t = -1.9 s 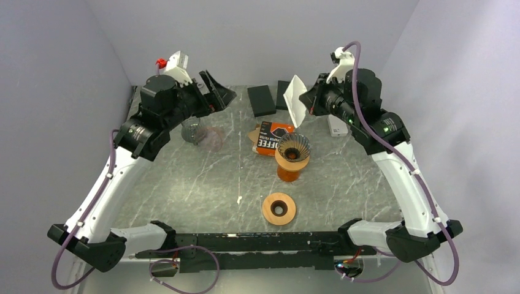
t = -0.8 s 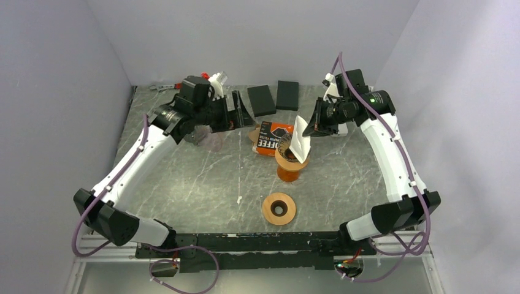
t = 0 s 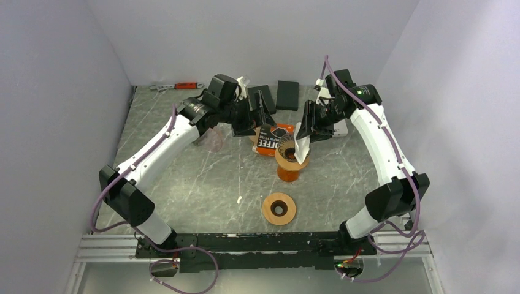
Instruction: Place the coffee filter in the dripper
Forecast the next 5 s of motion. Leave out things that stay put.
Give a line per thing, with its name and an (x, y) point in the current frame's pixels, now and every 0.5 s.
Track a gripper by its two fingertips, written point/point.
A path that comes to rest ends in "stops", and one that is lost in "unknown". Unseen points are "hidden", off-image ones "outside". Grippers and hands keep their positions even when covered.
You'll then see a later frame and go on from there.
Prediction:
robot's left gripper: (256, 133)/(276, 125) (267, 136)/(287, 129) (282, 137)/(295, 134) (287, 143)/(294, 141) (290, 141)/(290, 141) (287, 143)/(287, 143) (282, 142)/(282, 142) (282, 143)/(282, 143) (282, 145)/(283, 145) (277, 146)/(287, 143) (271, 145)/(283, 142)
robot's right gripper: (297, 138)/(308, 141) (297, 135)/(308, 137) (299, 137)/(303, 138) (298, 139)/(302, 140) (299, 140)/(303, 141) (304, 142)/(308, 143) (308, 143)/(313, 144) (300, 141)/(313, 143) (298, 144)/(313, 146) (298, 148)/(313, 151) (296, 148)/(312, 151)

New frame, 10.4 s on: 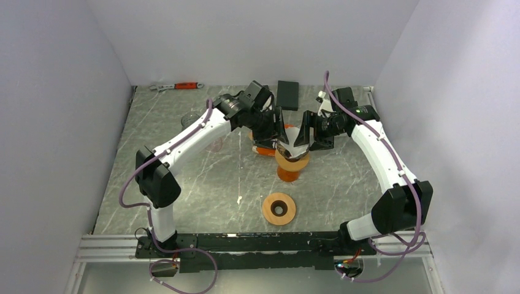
robot's left gripper: (273, 147)/(288, 143) (274, 155)/(290, 151) (274, 156)/(286, 154) (272, 157)/(284, 154) (275, 154)/(290, 151) (278, 156)/(286, 155) (279, 155)/(286, 153) (278, 155)/(285, 153) (273, 153)/(286, 150) (274, 144)/(287, 141) (273, 144)/(284, 141)

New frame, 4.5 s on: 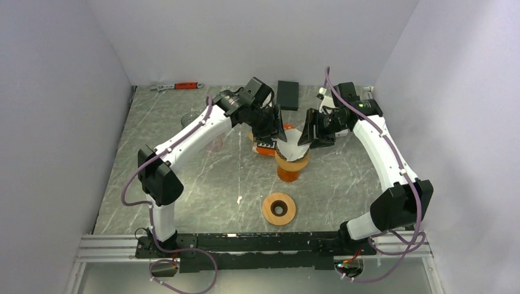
gray glass pitcher: (193, 129) (193, 129) (193, 129) (193, 129) (193, 129) (193, 128) (191, 128) (190, 136) (190, 147) (204, 164) (220, 178)
robot's left gripper: (274, 143)/(286, 140) (272, 144)/(284, 141) (252, 130)/(267, 127) (212, 134)/(232, 126) (182, 135)/(197, 124) (178, 138)/(188, 127) (182, 134)/(188, 128) (182, 138)/(183, 138) (182, 149)/(183, 149) (194, 167)/(194, 167) (210, 178)/(211, 178)
robot's right gripper: (299, 144)/(310, 146) (303, 141)/(313, 145) (308, 127)/(322, 131) (313, 121)/(332, 128) (315, 126)/(332, 136) (312, 130)/(328, 141) stops

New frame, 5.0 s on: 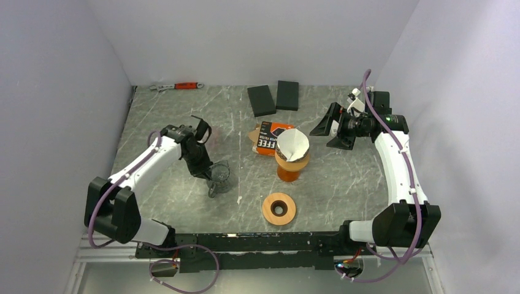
robot's left gripper: (210, 178)/(210, 178) (209, 178)/(218, 174) (208, 149)/(223, 144) (208, 133)/(217, 125) (215, 130)/(222, 122) (202, 129)/(214, 119) (218, 150)/(232, 143) (250, 179)/(261, 175) (256, 197)/(270, 193) (258, 209)/(274, 208) (258, 212)/(275, 212)
robot's right gripper: (311, 133)/(327, 144) (311, 132)/(327, 143) (312, 131)/(328, 142) (313, 131)/(329, 142) (315, 131)/(330, 142) (321, 137)/(337, 150) (309, 172)/(321, 189) (301, 192)/(307, 211) stops

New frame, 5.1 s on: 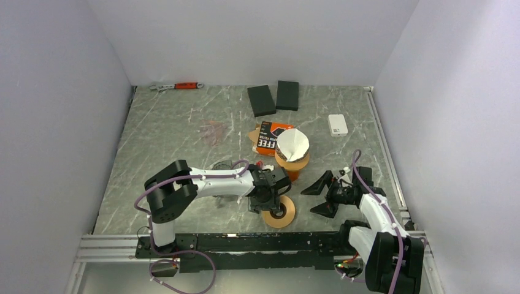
wooden ring: (278, 211) (273, 210) (256, 203) (234, 169) (221, 157) (220, 167) stops
robot's left gripper: (258, 212)/(273, 212) (258, 210)/(268, 210) (245, 205)/(255, 205) (217, 171)/(228, 169) (204, 160)/(214, 158) (205, 173)/(215, 170) (204, 172)/(214, 169) (206, 170)/(216, 168) (205, 170)/(216, 168) (202, 167)/(218, 165) (196, 145)/(218, 142)
robot's right gripper: (302, 192)/(311, 209) (304, 187)/(313, 203) (305, 176)/(315, 192) (307, 168)/(316, 185) (307, 164)/(317, 180) (307, 162)/(317, 179) stops

